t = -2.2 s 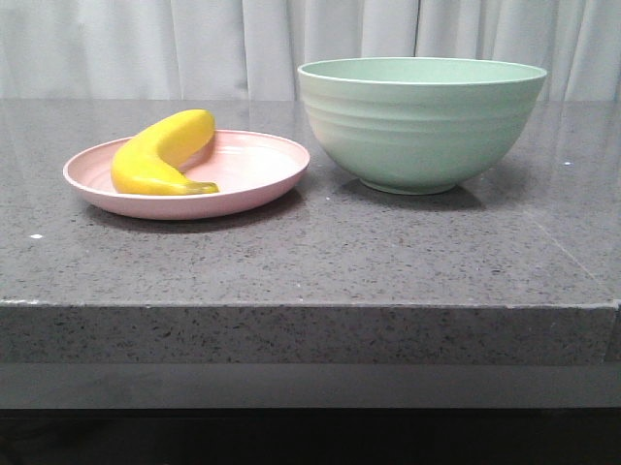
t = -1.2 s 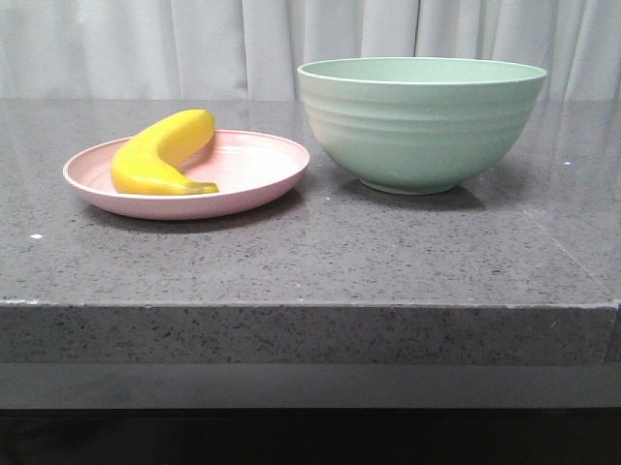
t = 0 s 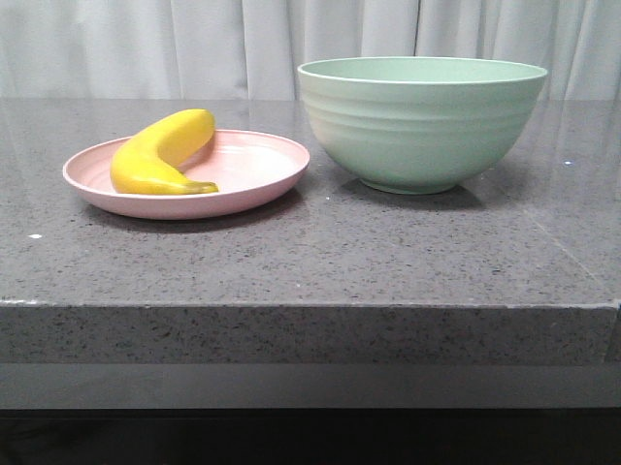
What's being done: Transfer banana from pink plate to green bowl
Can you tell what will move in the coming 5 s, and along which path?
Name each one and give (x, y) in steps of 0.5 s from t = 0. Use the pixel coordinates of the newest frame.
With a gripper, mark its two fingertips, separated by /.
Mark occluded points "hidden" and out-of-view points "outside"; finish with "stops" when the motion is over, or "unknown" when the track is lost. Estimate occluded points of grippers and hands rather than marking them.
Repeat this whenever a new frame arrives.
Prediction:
yellow banana: (161, 152) (161, 152) (161, 152) (161, 152) (161, 152) (162, 152) (166, 152) (154, 97) (151, 1) (230, 0) (232, 1)
left gripper: outside outside outside (87, 137)/(189, 139) (105, 156)/(190, 158) (118, 162)/(187, 167) (123, 161)/(187, 167) (128, 158)/(187, 164) outside outside outside

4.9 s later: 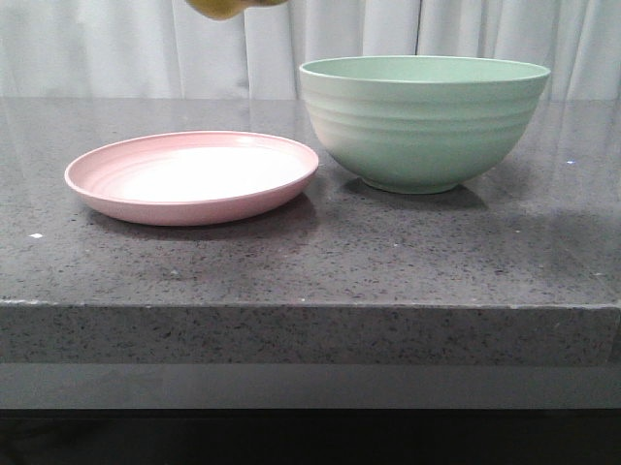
yellow banana: (231, 0) (235, 3) (239, 6) (248, 8) (323, 6) (400, 36) (392, 90) (390, 97) stops

